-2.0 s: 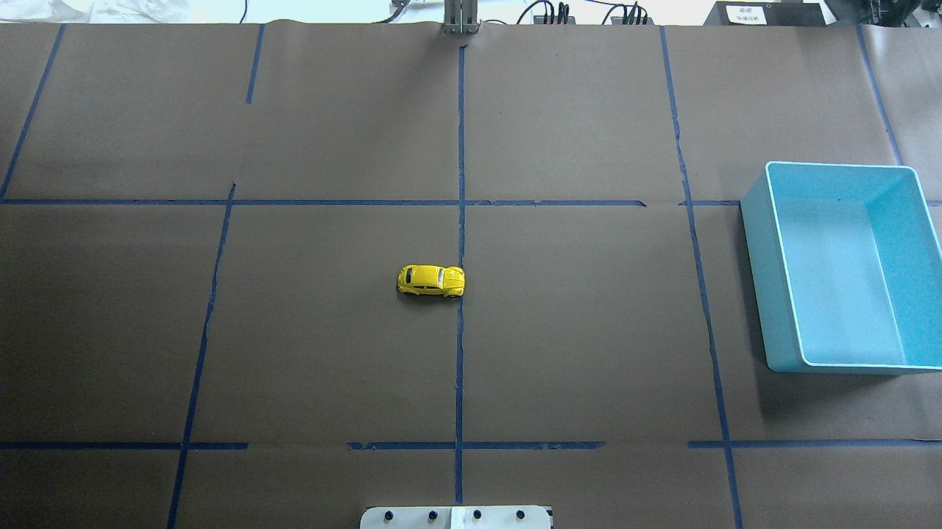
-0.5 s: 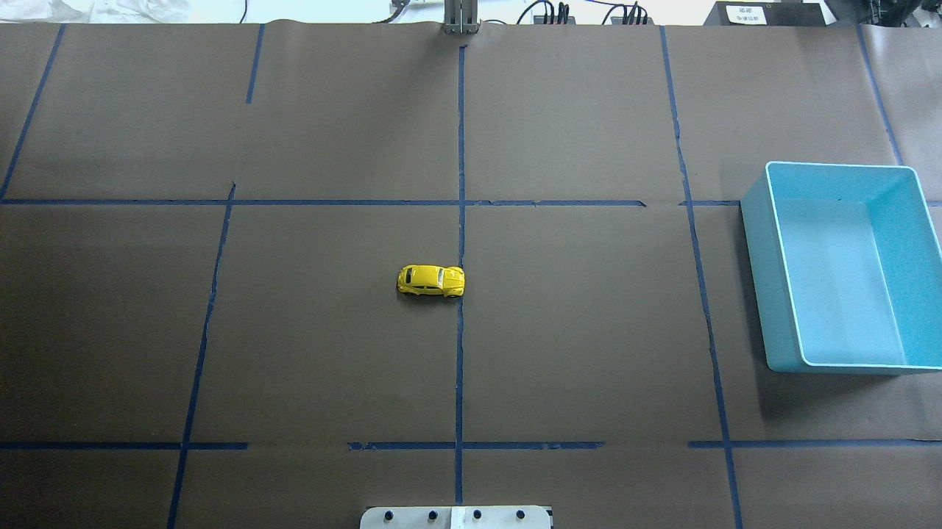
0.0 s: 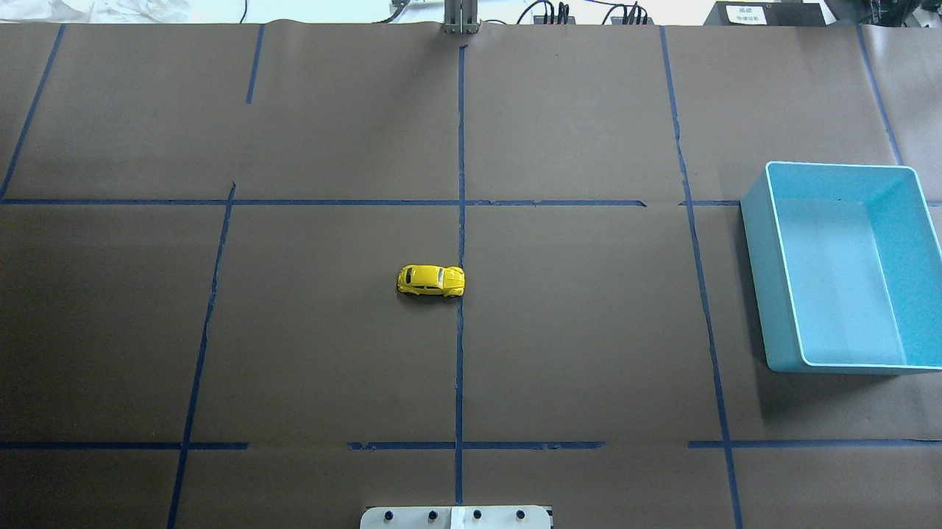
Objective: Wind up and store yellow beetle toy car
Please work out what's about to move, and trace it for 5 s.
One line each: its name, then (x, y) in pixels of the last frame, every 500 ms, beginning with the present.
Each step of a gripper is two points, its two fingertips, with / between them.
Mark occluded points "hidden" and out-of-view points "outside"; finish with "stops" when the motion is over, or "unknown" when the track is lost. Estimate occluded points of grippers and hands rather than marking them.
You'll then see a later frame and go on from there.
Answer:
robot's left gripper: outside outside outside/(18, 149) (128, 150)/(161, 186) (275, 205)/(294, 252) (374, 228)/(390, 280) (421, 218)/(429, 274) (433, 223)/(425, 280) (434, 241)/(422, 296) (429, 246)/(418, 298) (425, 240)/(414, 292)

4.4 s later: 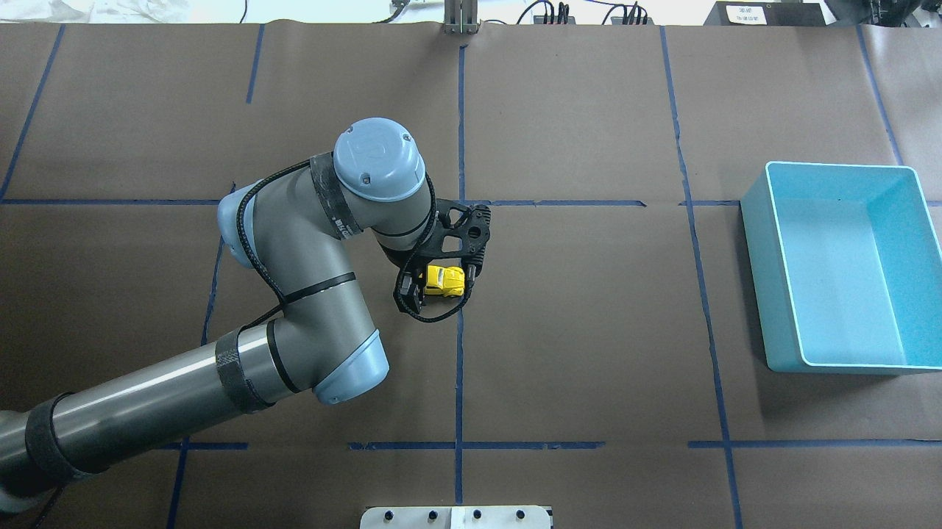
yellow beetle toy car: (431, 281) (431, 281) (431, 281) (431, 281) (434, 278) (436, 274) (438, 271) stops
robot's left gripper: (431, 247)/(419, 300) (426, 242)/(415, 294) (426, 241)/(416, 292) (430, 251)/(421, 301) (432, 259)/(425, 296) (435, 262)/(432, 286) (438, 251)/(436, 276) stops

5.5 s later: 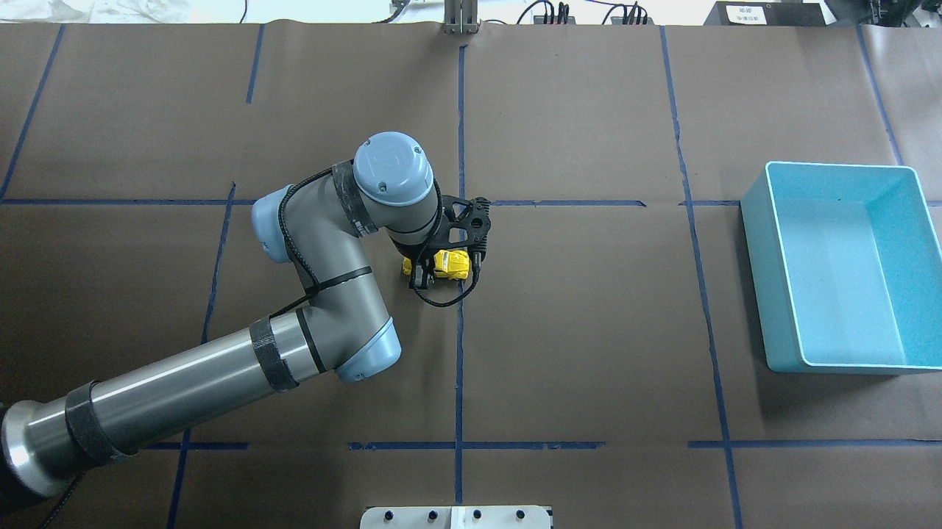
yellow beetle toy car: (437, 264) (436, 264) (436, 264) (433, 264) (428, 264) (423, 266) (418, 266) (411, 262) (417, 266) (424, 270) (431, 275)
robot's left gripper: (435, 252)/(432, 276) (434, 252)/(431, 277) (433, 252)/(430, 277) (432, 252)/(429, 277) (427, 252)/(424, 277) (421, 253)/(418, 277) (417, 253)/(414, 277) (410, 250)/(408, 274) (403, 250)/(400, 274) (409, 249)/(406, 274) (429, 258)/(426, 283)

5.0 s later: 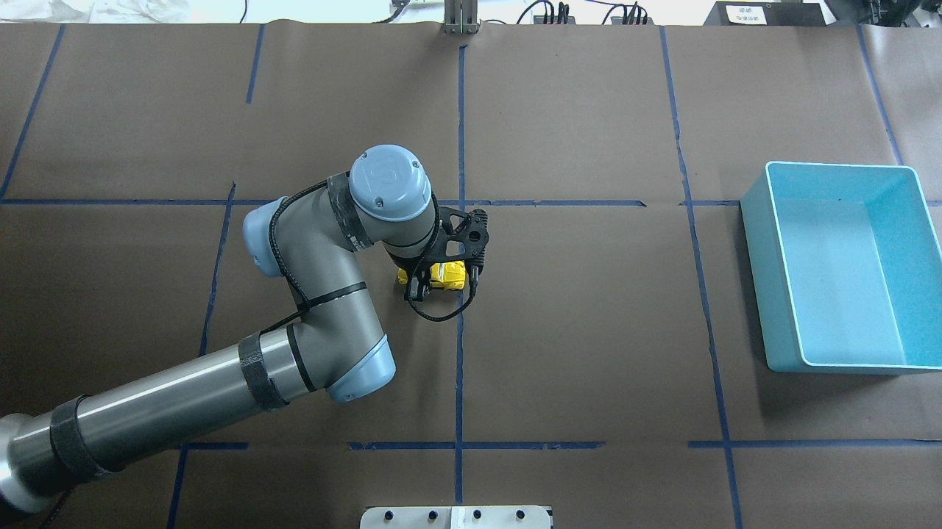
yellow beetle toy car: (431, 275) (426, 277) (421, 278) (415, 276) (409, 276) (403, 278) (396, 279) (389, 280) (384, 281) (379, 283) (415, 282)
robot's left gripper: (430, 259)/(426, 283) (427, 264)/(424, 289) (420, 263)/(417, 288) (412, 262)/(409, 287) (406, 263)/(403, 288) (401, 264)/(397, 289) (396, 265)/(393, 290) (389, 266)/(386, 291) (382, 267)/(379, 291) (380, 267)/(377, 291) (378, 258)/(371, 302)

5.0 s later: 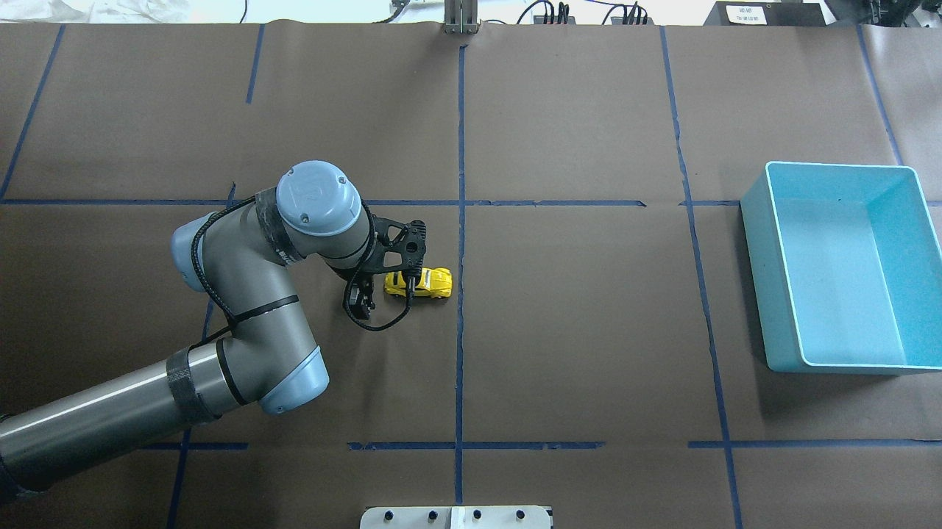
yellow beetle toy car: (418, 282) (519, 287) (635, 289) (711, 291) stops
robot's left gripper: (378, 257)/(371, 302) (374, 249)/(366, 300) (372, 245)/(365, 296) (371, 243)/(364, 294) (363, 238)/(356, 289) (302, 185)/(300, 238) (178, 124)/(188, 173) (23, 88)/(48, 128) outside outside outside
robot's right gripper: outside outside outside outside outside outside outside (835, 196)/(852, 135) (733, 264)/(734, 204) (720, 297)/(715, 241) (713, 318)/(703, 264)

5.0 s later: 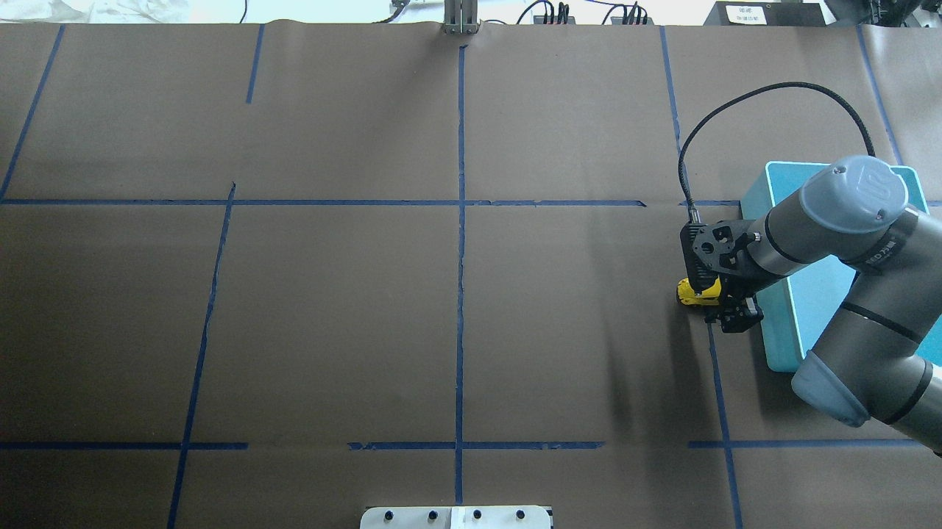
yellow beetle toy car: (712, 291) (712, 291) (712, 291) (712, 291) (712, 291) (711, 294) (714, 267) (753, 215) (823, 225) (871, 268) (844, 265)
robot's right gripper: (713, 318)/(703, 265) (722, 315)/(713, 261) (728, 310)/(719, 257) (723, 315)/(714, 264) (721, 322)/(712, 271) (715, 311)/(710, 281) (716, 283)/(713, 256) (769, 227)/(765, 196) (870, 271)/(861, 242) (887, 286)/(879, 258) (861, 272)/(856, 246)

